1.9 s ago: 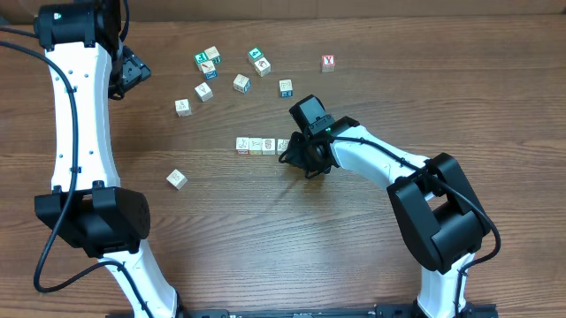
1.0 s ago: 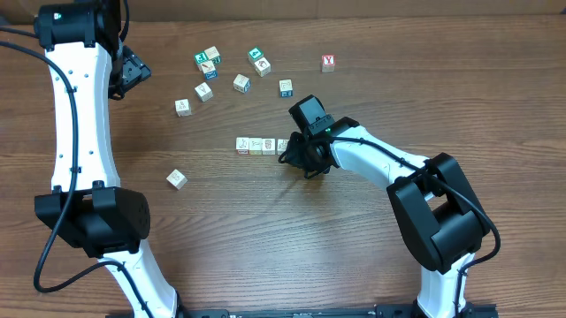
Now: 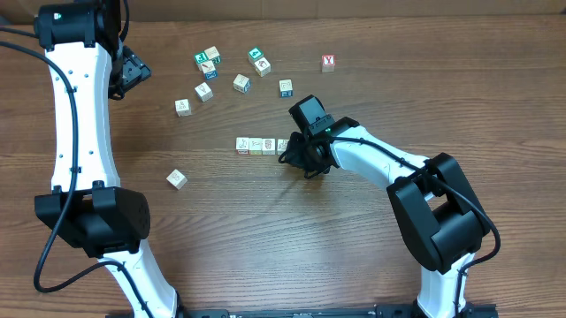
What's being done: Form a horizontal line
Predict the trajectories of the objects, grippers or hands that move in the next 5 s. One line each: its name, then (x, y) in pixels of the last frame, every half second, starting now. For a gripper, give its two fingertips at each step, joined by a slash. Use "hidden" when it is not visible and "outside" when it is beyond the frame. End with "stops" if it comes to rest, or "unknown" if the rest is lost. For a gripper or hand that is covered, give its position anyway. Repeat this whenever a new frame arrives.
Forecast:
robot's right gripper: (296, 161)/(296, 161) (296, 161)/(296, 161) (296, 161)/(296, 161) (296, 161)/(296, 161) (296, 161)/(296, 161) (295, 160)/(295, 160) (291, 160)/(291, 160) (295, 159)/(295, 159) (302, 148)/(302, 148) (299, 145)/(299, 145) (295, 142)/(295, 142)

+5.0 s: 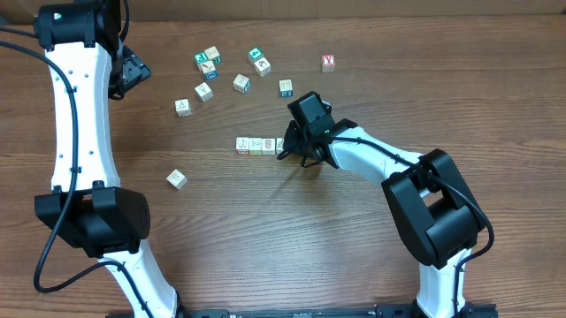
robot's right gripper: (295, 142)/(295, 142) (294, 141)/(294, 141) (294, 144)/(294, 144) (295, 146)/(295, 146) (293, 146)/(293, 146) (291, 147)/(291, 147) (291, 148)/(291, 148) (294, 146)/(295, 147) (303, 134)/(315, 140) (292, 125)/(326, 140) (292, 125)/(326, 140)

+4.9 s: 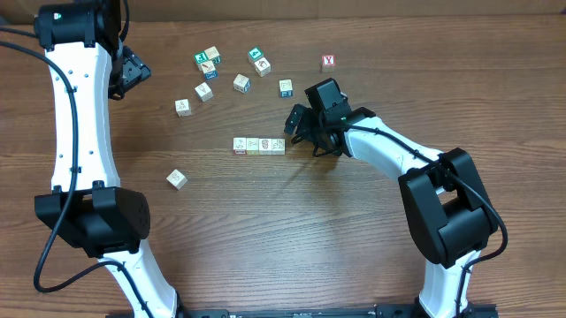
robot's left gripper: (91, 113)/(130, 84) (91, 113)/(130, 84) (91, 113)/(130, 84) (91, 113)/(130, 84) (92, 113)/(131, 84) (88, 105)/(131, 73) (75, 105)/(119, 67) (78, 112)/(123, 77) (109, 90)/(152, 56) (113, 105)/(157, 73) (128, 113)/(169, 86)

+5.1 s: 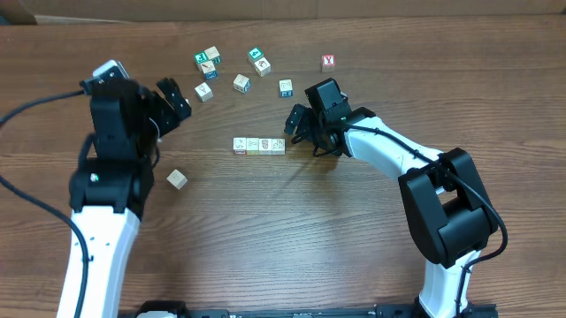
robot's left gripper: (131, 112)/(172, 86) (133, 107)/(179, 92) (125, 100)/(176, 95) (105, 118)/(167, 123) (95, 156)/(162, 161) (108, 174)/(171, 180) (127, 171)/(184, 175) (145, 173)/(196, 176) (159, 186)/(205, 187) stops

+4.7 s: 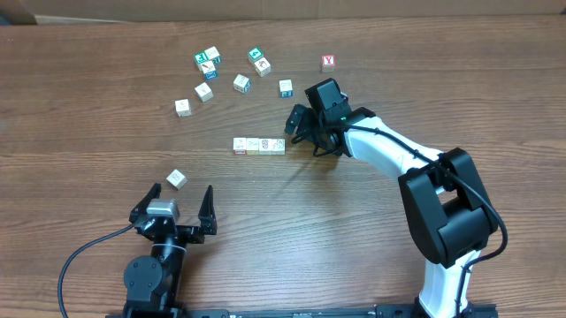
robot's right gripper: (293, 125)/(326, 140) (293, 125)/(326, 140) (292, 125)/(326, 139) (291, 117)/(326, 125) (309, 97)/(351, 90) (327, 76)/(375, 68) (329, 75)/(378, 66) (342, 78)/(392, 67) (362, 99)/(411, 86) (380, 111)/(433, 88) (398, 138)/(452, 113)

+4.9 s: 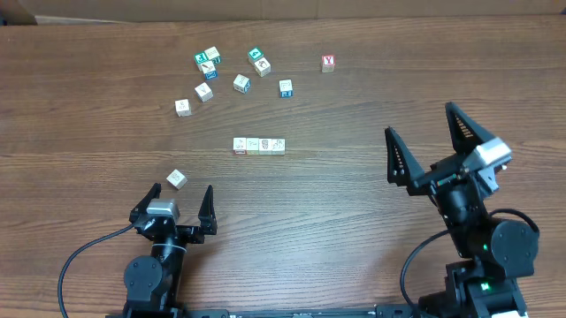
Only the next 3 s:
robot's right gripper: (393, 130)/(446, 106) (408, 163)/(465, 136) (415, 190)/(474, 164) (400, 185)/(452, 163) (387, 184)/(430, 173) (392, 181)/(437, 173) (392, 181)/(437, 173)

